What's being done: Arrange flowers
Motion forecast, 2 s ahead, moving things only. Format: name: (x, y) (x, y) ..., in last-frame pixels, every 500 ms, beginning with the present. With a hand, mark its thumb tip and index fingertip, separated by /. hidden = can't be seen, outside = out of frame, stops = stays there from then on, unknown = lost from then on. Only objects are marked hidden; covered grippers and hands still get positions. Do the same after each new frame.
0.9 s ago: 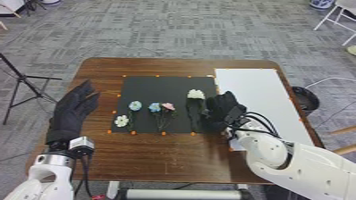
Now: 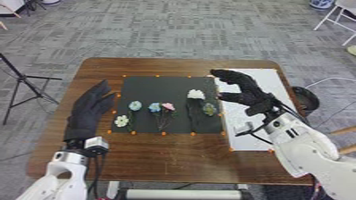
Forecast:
left robot hand: (115, 94)/(106, 81) (123, 98)/(120, 82) (127, 99)/(124, 82) (121, 99)/(116, 85) (123, 102)/(115, 88)
right robot hand: (219, 96)/(211, 72) (259, 96)/(261, 79) (271, 84)/(274, 74) (265, 96)/(266, 85) (262, 100)/(263, 89)

